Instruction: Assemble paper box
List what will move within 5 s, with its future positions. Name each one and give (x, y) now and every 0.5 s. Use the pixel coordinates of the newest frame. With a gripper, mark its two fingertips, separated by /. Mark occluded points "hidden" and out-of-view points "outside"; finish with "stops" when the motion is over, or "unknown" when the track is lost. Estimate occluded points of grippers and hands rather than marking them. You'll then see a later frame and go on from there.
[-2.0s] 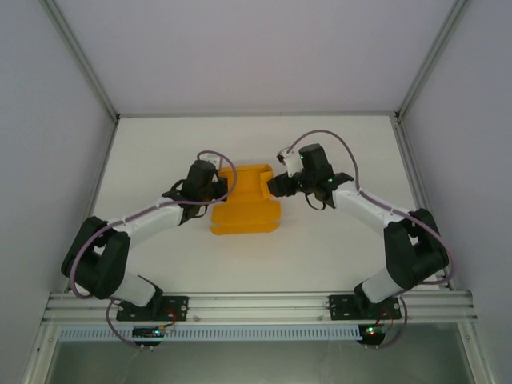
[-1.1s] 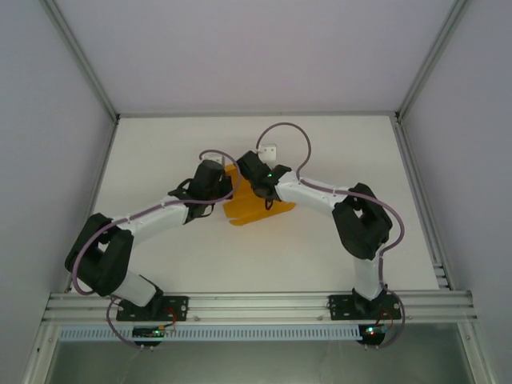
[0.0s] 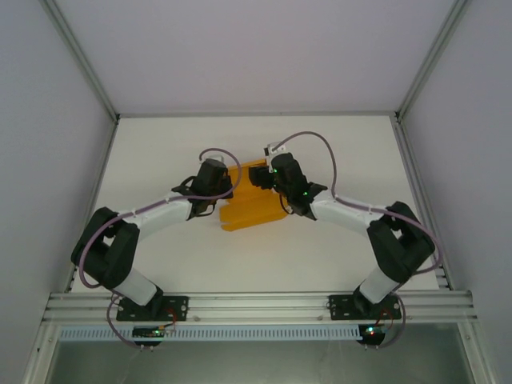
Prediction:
orange paper box: (251, 195) (243, 208) (235, 229) (247, 221) (247, 218) (247, 219) (247, 221) (246, 222) (241, 218) (233, 207) (233, 194)
robot's left gripper: (224, 180)/(226, 180) (236, 176)/(238, 177) (243, 201)/(243, 202) (252, 201)/(252, 203) (251, 189)/(252, 205) (252, 170)/(257, 199) (185, 136)/(217, 150) (157, 187)/(187, 184) stops
robot's right gripper: (252, 167)/(269, 163) (282, 171)/(309, 167) (312, 186)/(340, 189) (318, 188)/(344, 193) (320, 189)/(345, 196) (316, 191)/(341, 195) (271, 195)/(290, 180) (251, 202)/(255, 189) (247, 206)/(249, 197) (250, 202)/(250, 201) (264, 201)/(265, 200)

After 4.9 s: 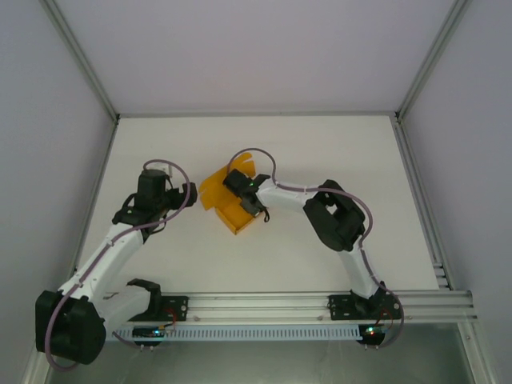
orange paper box: (232, 194) (238, 194) (243, 193) (249, 193) (249, 193) (249, 193) (250, 189) (252, 181) (253, 176) (253, 178) (253, 182)
robot's left gripper: (159, 189)/(188, 185) (161, 190)/(189, 185) (167, 190)/(195, 187) (190, 184)/(215, 189) (209, 163)/(228, 180) (218, 170)/(227, 184) (224, 177)/(224, 177) (225, 163)/(226, 163) (232, 162)/(233, 162) (233, 164)/(233, 164) (234, 175)/(234, 175)
robot's right gripper: (260, 201)/(261, 201) (270, 203)/(272, 201) (263, 209)/(281, 208) (260, 191)/(288, 184) (269, 168)/(283, 149) (270, 176)/(273, 168) (273, 175)/(273, 175) (271, 164)/(271, 163) (270, 159)/(271, 159) (268, 164)/(268, 164) (269, 172)/(269, 172)

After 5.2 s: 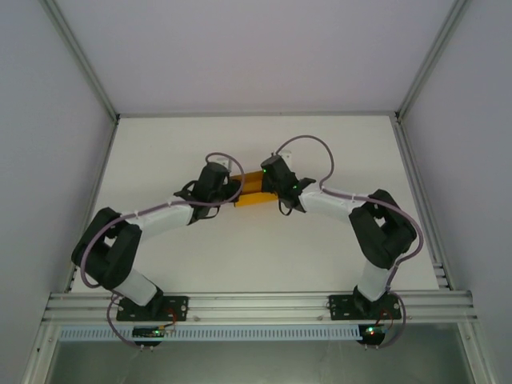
orange paper box: (254, 189) (252, 201) (247, 207) (247, 212) (249, 210) (252, 211) (249, 211) (246, 208) (249, 205) (264, 196) (280, 188)
robot's left gripper: (234, 182)/(239, 182) (220, 186)/(246, 187) (207, 186)/(230, 178) (216, 206)/(231, 199) (222, 205)/(230, 201) (224, 205)/(231, 201) (226, 199)/(227, 198) (224, 197)/(224, 197) (220, 197)/(227, 194) (250, 169)/(267, 195) (266, 174)/(276, 203)
robot's right gripper: (270, 176)/(270, 176) (270, 188)/(270, 188) (266, 194)/(266, 193) (264, 207)/(268, 206) (266, 219)/(280, 215) (275, 220)/(300, 215) (269, 206)/(291, 207) (253, 207)/(267, 212) (252, 202)/(259, 205) (287, 172)/(295, 177) (305, 175)/(311, 184)

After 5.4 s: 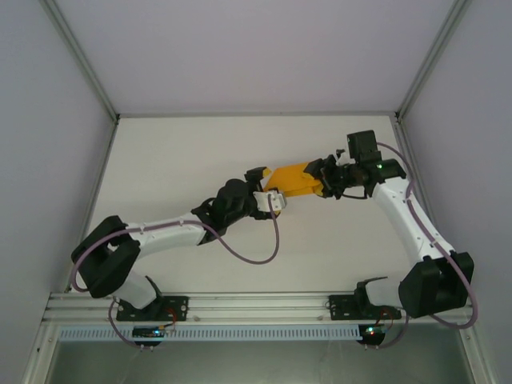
orange paper box: (293, 181) (295, 182) (279, 194) (265, 205) (262, 211) (262, 211) (262, 211) (262, 211) stops
robot's left gripper: (270, 171)/(279, 198) (274, 178)/(278, 189) (273, 181)/(275, 194) (244, 206)/(246, 217) (245, 207)/(246, 219) (244, 206)/(246, 218) (244, 206)/(246, 218) (245, 205)/(247, 217) (245, 202)/(248, 219) (235, 188)/(246, 214) (222, 192)/(236, 204)
robot's right gripper: (302, 174)/(308, 184) (300, 174)/(307, 186) (322, 155)/(336, 174) (302, 172)/(321, 162) (285, 200)/(296, 186) (283, 195)/(286, 192) (284, 195)/(284, 195) (283, 195)/(283, 195) stops

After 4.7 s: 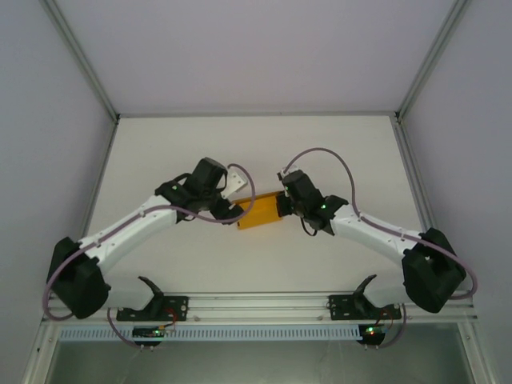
robot's left gripper: (221, 185)/(239, 206) (225, 195)/(234, 202) (227, 198)/(232, 202) (230, 199)/(231, 199) (233, 203)/(234, 203) (236, 208)/(237, 208) (236, 212)/(236, 212) (236, 210)/(237, 210) (237, 209)/(238, 209) (229, 214)/(245, 217) (228, 212)/(253, 217)
robot's right gripper: (279, 196)/(279, 196) (279, 195)/(279, 195) (278, 196)/(278, 196) (277, 198)/(277, 198) (279, 199)/(279, 199) (279, 199)/(279, 199) (280, 203)/(281, 202) (275, 204)/(291, 201) (275, 193)/(289, 192) (275, 198)/(285, 198) (275, 202)/(282, 202)

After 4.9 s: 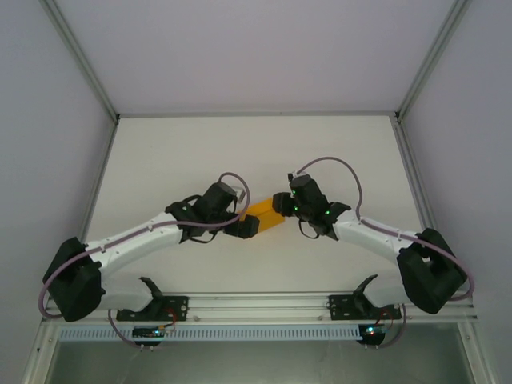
robot's left gripper: (228, 215)/(254, 222) (226, 216)/(246, 216) (241, 211)/(241, 211) (238, 206)/(242, 206) (228, 202)/(245, 204) (222, 198)/(246, 201) (220, 206)/(237, 206) (223, 203)/(238, 201) (230, 211)/(241, 209) (238, 208)/(240, 207) (240, 206)/(240, 206)
robot's right gripper: (274, 200)/(282, 201) (276, 202)/(282, 203) (279, 200)/(281, 200) (281, 199)/(282, 199) (280, 203)/(287, 202) (278, 197)/(290, 197) (281, 204)/(289, 205) (280, 204)/(287, 205) (280, 204)/(287, 205) (280, 204)/(286, 204) (286, 202)/(286, 202)

